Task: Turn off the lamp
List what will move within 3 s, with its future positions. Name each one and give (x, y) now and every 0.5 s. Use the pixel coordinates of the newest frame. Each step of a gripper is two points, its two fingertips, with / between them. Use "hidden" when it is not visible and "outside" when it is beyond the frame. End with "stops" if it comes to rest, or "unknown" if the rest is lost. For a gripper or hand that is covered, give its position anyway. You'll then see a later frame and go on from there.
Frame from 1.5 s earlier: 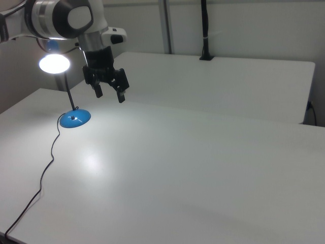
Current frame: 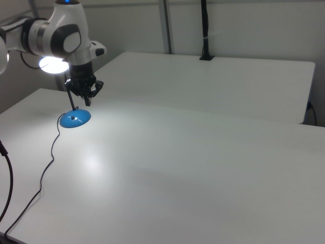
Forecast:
gripper: (90, 104)/(90, 104) (82, 110)/(82, 110) (73, 115)/(72, 115) (74, 114)/(74, 114) (73, 119)/(72, 119) (73, 116)/(73, 116) (80, 105)/(79, 105)

